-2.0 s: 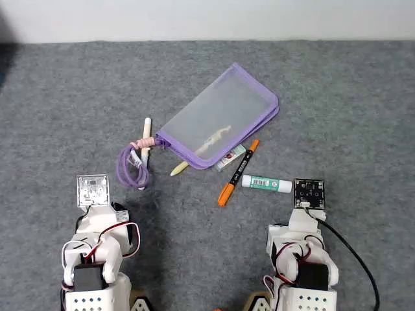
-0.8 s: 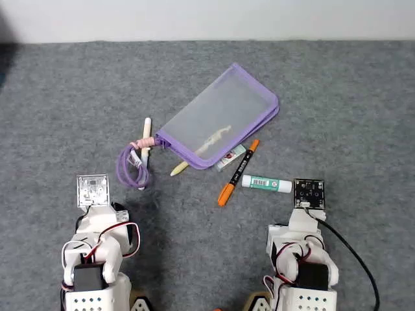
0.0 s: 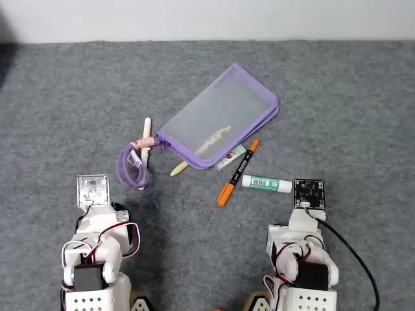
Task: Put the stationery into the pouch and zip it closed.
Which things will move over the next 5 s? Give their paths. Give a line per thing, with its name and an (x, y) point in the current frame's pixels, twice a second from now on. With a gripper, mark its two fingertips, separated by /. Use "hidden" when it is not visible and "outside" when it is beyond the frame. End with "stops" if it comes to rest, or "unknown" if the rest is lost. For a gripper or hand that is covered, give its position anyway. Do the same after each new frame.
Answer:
purple mesh zipper pouch: (219, 117) (219, 117) (219, 117) (219, 117) (219, 117) (219, 117) (219, 117) (221, 113) (224, 110) stops
pale yellow pen: (201, 150) (201, 150) (201, 150) (201, 150) (201, 150) (201, 150) (201, 150) (207, 153) (213, 156) stops
cream and pale blue pen: (145, 154) (145, 154) (145, 154) (145, 154) (145, 154) (145, 154) (145, 154) (152, 155) (160, 156) stops
right gripper: (279, 225)/(285, 225) (279, 225)/(285, 225) (279, 225)/(285, 225) (264, 187)/(271, 184) (225, 166)/(237, 163) (179, 150)/(199, 147) (150, 150)/(175, 143) (161, 158)/(182, 152) (172, 167)/(189, 161) (174, 169)/(190, 165) (169, 169)/(188, 165)

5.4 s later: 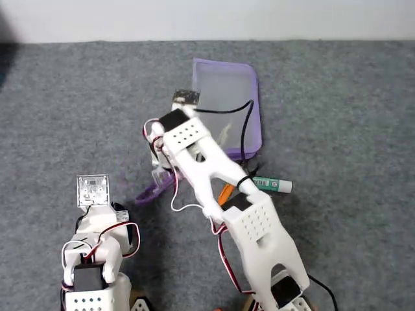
purple mesh zipper pouch: (226, 109) (222, 108) (224, 104) (234, 104) (241, 116) (240, 123) (231, 137) (226, 145) (227, 151) (223, 153) (222, 161)
left gripper: (110, 203)/(115, 203) (110, 203)/(115, 203) (110, 203)/(115, 203) (110, 203)/(115, 203) (110, 203)/(115, 203) (116, 186)/(123, 186) (141, 177)/(165, 182) (158, 173)/(193, 182) (161, 176)/(191, 188) (164, 176)/(177, 182) (163, 176)/(169, 179)
right gripper: (166, 168)/(185, 166) (170, 172)/(180, 172) (182, 168)/(193, 168) (205, 159)/(216, 158) (221, 174)/(230, 171) (226, 183)/(234, 178) (216, 192)/(224, 187) (209, 201)/(217, 195) (205, 207)/(212, 201) (198, 216)/(206, 210) (203, 219)/(211, 213)

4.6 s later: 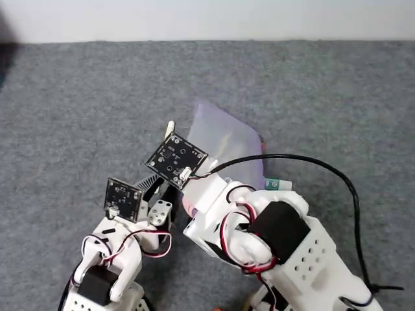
purple mesh zipper pouch: (222, 153) (221, 161) (217, 160) (219, 161) (225, 161) (228, 163) (230, 165) (238, 168) (222, 164) (178, 146) (148, 184)
left gripper: (165, 176)/(174, 181) (162, 176)/(168, 179) (156, 176)/(160, 178) (160, 179)/(165, 180) (167, 180)/(173, 182) (167, 180)/(172, 182) (169, 181)/(179, 185) (180, 186)/(195, 196) (171, 182)/(177, 191) (123, 162)/(130, 168) (98, 190)/(106, 194)
right gripper: (196, 218)/(204, 212) (210, 219)/(218, 213) (246, 217)/(254, 211) (274, 220)/(281, 214) (289, 218)/(296, 213) (309, 216)/(317, 211) (304, 216)/(312, 211) (295, 213)/(303, 207) (292, 199)/(302, 191) (282, 165)/(290, 154) (226, 164)/(232, 154)

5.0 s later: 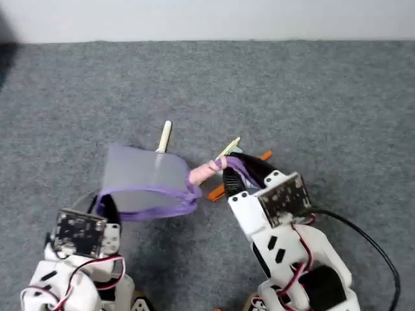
purple mesh zipper pouch: (148, 184) (117, 187) (122, 187) (117, 184) (108, 180) (106, 180) (104, 179) (104, 179) (104, 179) (104, 179) (94, 168)
orange and black marker: (240, 176) hidden (240, 176) (240, 176) (240, 176) (240, 176) (240, 176) (240, 176) (238, 175) (230, 173) (210, 163)
left gripper: (98, 190)/(106, 194) (74, 198)/(80, 201) (74, 199)/(82, 202) (68, 203)/(75, 203) (58, 208)/(66, 203) (55, 209)/(63, 204) (53, 210)/(61, 205) (53, 210)/(61, 205) (53, 210)/(61, 205) (53, 210)/(61, 205) (44, 194)/(52, 189)
right gripper: (226, 164)/(232, 154) (200, 160)/(206, 150) (226, 191)/(233, 183) (246, 204)/(262, 198) (256, 201)/(283, 199) (247, 182)/(274, 182) (239, 170)/(266, 172) (246, 162)/(269, 167) (249, 154)/(264, 160) (236, 147)/(245, 149) (206, 130)/(216, 128)

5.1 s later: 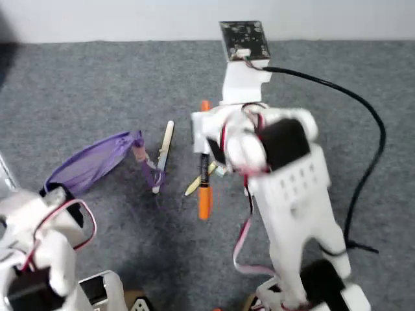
purple mesh zipper pouch: (91, 165) (91, 155) stops
orange and black marker: (205, 160) (118, 104) (76, 97) hidden hidden hidden hidden hidden hidden hidden hidden
pale yellow pen: (213, 166) hidden (213, 166) (213, 166) (213, 166) (213, 166) (213, 166) (213, 166) (211, 169) (205, 176) (200, 184)
small mint eraser: (229, 161) hidden (229, 161) (229, 161) (229, 161) (229, 161) (229, 161) (229, 161) (226, 162) (217, 164) (212, 170)
left gripper: (41, 190)/(49, 185) (47, 172)/(54, 167) stops
right gripper: (200, 126)/(210, 124) (106, 78)/(120, 67) (58, 73)/(73, 63) (97, 91)/(114, 83) (161, 107)/(184, 103) (203, 139)/(230, 140) (212, 153)/(240, 156) (215, 155)/(239, 160) (213, 156)/(235, 161) (203, 157)/(224, 159) (195, 163)/(218, 162)

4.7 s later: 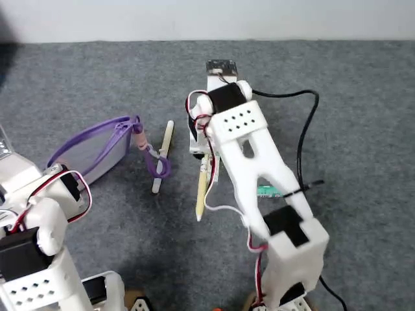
pale yellow pen: (203, 179) (198, 187) (183, 186) (123, 148) (63, 110) (88, 146) hidden hidden hidden hidden hidden
small mint eraser: (214, 165) (210, 174) (195, 175) (134, 139) (73, 104) (97, 137) hidden hidden hidden hidden hidden
left gripper: (47, 171)/(54, 166) (47, 171)/(54, 166) (47, 171)/(54, 166) (47, 171)/(54, 166) (47, 171)/(54, 166) (47, 171)/(54, 166) (47, 171)/(54, 166) (47, 171)/(54, 166) (47, 171)/(54, 166) (48, 175)/(55, 170) (50, 179)/(57, 175)
right gripper: (200, 157)/(220, 159) (193, 166)/(216, 165) (174, 168)/(200, 162) (112, 139)/(137, 123) (50, 110)/(74, 84) (78, 146)/(99, 123) (98, 148)/(120, 125) (140, 135)/(163, 124) (158, 133)/(182, 132) (157, 139)/(176, 139) (160, 139)/(173, 139)

